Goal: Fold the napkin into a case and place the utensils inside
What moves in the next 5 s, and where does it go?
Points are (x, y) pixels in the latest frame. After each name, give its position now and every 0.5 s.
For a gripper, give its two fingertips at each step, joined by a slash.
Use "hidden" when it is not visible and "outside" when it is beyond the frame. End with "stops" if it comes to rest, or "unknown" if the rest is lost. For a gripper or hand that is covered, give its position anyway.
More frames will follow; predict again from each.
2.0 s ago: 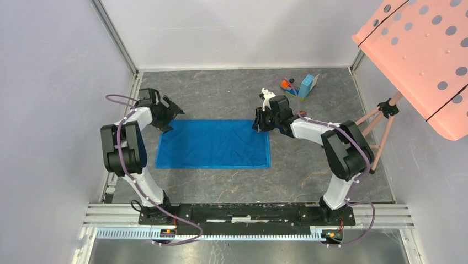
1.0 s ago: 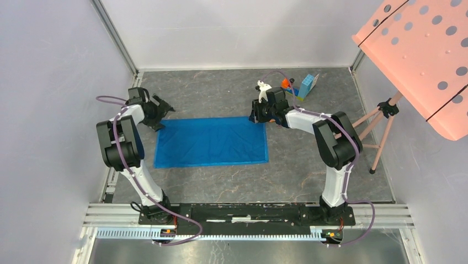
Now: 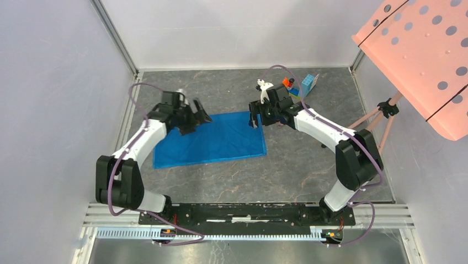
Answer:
blue cloth napkin: (209, 140) (209, 140) (209, 140) (209, 140) (213, 141) (235, 144) (243, 144) (226, 145) (219, 145) stops
robot's left gripper: (195, 129)/(210, 121) (204, 143)/(220, 138) (201, 143)/(216, 138) (199, 142)/(214, 137) (198, 143)/(214, 138) (200, 142)/(215, 137) (200, 143)/(215, 138) (194, 144)/(210, 138) (180, 145)/(197, 137) stops
robot's right gripper: (251, 124)/(265, 120) (260, 133)/(272, 133) (259, 133)/(268, 133) (261, 134)/(262, 134) (264, 136)/(264, 136) (286, 138)/(286, 138) (295, 135)/(295, 135) (227, 136)/(227, 136) (203, 138)/(203, 138) stops

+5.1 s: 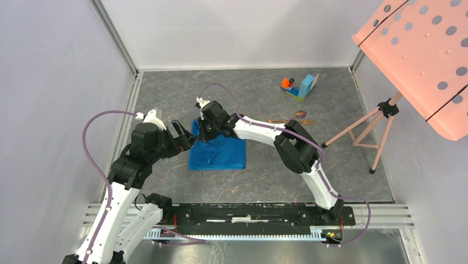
robot's left gripper: (178, 144)/(195, 137) (178, 144)/(195, 137) (177, 145)/(194, 137) (199, 149)/(215, 142) (207, 149)/(224, 152) (202, 149)/(217, 153) (187, 152)/(204, 153) (177, 164)/(197, 154) (196, 158)/(203, 153) (196, 161)/(202, 157) (194, 162)/(200, 158)
robot's right gripper: (200, 138)/(200, 138) (197, 138)/(197, 138) (195, 140)/(199, 138) (232, 144)/(243, 139) (252, 150)/(264, 145) (253, 151)/(265, 146) (252, 150)/(264, 146) (237, 160)/(245, 155) (230, 160)/(235, 157) (232, 168)/(238, 164) (235, 169)/(241, 164)

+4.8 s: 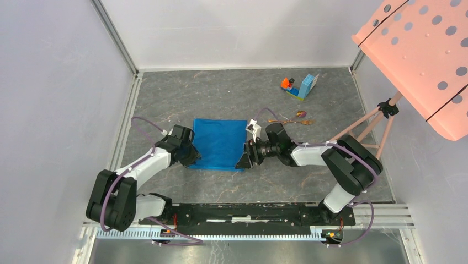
blue cloth napkin: (219, 145) (218, 147) (217, 148) (217, 148) (218, 147) (218, 146) (217, 146) (217, 146) (218, 146) (221, 147) (231, 140)
robot's left gripper: (194, 161)/(200, 157) (194, 162)/(200, 158) (199, 137)/(212, 128) (202, 127)/(214, 116) (199, 125)/(211, 113) (210, 120)/(221, 109) (206, 119)/(216, 108) (204, 126)/(218, 117) (196, 137)/(211, 127) (190, 136)/(205, 126) (189, 132)/(204, 123)
robot's right gripper: (236, 167)/(242, 162) (241, 172)/(247, 167) (230, 135)/(237, 133) (228, 128)/(235, 127) (236, 125)/(244, 125) (226, 126)/(234, 125) (237, 127)/(246, 126) (228, 146)/(235, 141) (232, 161)/(241, 154) (218, 162)/(226, 154) (242, 151)/(252, 143)

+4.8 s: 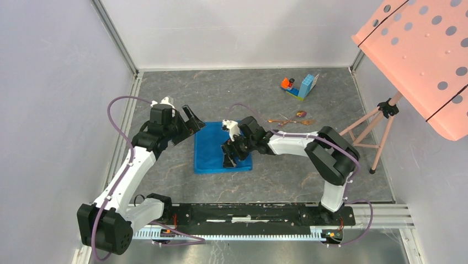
blue cloth napkin: (223, 147) (241, 131) (246, 126) (245, 128) (238, 139) (238, 145) stops
robot's left gripper: (189, 134)/(204, 125) (195, 132)/(209, 123) (223, 129)/(235, 121) (228, 144)/(242, 137) (226, 165)/(241, 160) (229, 169)/(244, 164) (227, 166)/(242, 160) (225, 166)/(241, 160) (224, 165)/(239, 159) stops
robot's right gripper: (225, 164)/(234, 155) (242, 119)/(252, 112) (250, 122)/(263, 118) (260, 129)/(275, 125) (269, 149)/(276, 149) (269, 151)/(273, 151) (269, 147)/(273, 146) (269, 147)/(271, 147) (269, 150)/(271, 149) stops

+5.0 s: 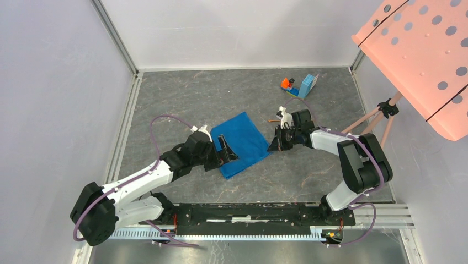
robot's left gripper: (222, 163)/(237, 157) (202, 165)/(216, 154) (194, 167)/(208, 155) (190, 166)/(204, 153) (190, 164)/(204, 152) (206, 141)/(212, 136) (214, 131)/(214, 131) (209, 134)/(209, 134) stops
robot's right gripper: (268, 150)/(268, 150) (231, 140)/(231, 140) (209, 135)/(209, 135) (206, 135)/(206, 135) (203, 135)/(206, 135) (232, 127)/(234, 127) (224, 159)/(227, 157) (220, 169)/(223, 167) (219, 168)/(223, 165) (218, 174)/(221, 172) (212, 174)/(217, 168)

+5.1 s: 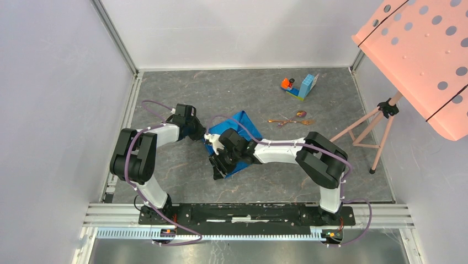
robot's left gripper: (208, 133)/(208, 133) (208, 134)/(208, 134) (208, 135)/(208, 135) (208, 135)/(208, 135) (208, 135)/(208, 135) (208, 135)/(208, 135) (208, 136)/(208, 136) (208, 135)/(208, 135) (208, 132)/(208, 132) (189, 123)/(197, 118) (187, 145)/(196, 139)
robot's right gripper: (215, 177)/(220, 172) (222, 172)/(228, 164) (224, 167)/(228, 164) (226, 169)/(229, 167) (225, 172)/(227, 170) (226, 160)/(232, 156) (219, 116)/(225, 114) (224, 114)/(230, 113) (236, 101)/(246, 99) (227, 157)/(233, 148) (228, 173)/(232, 165)

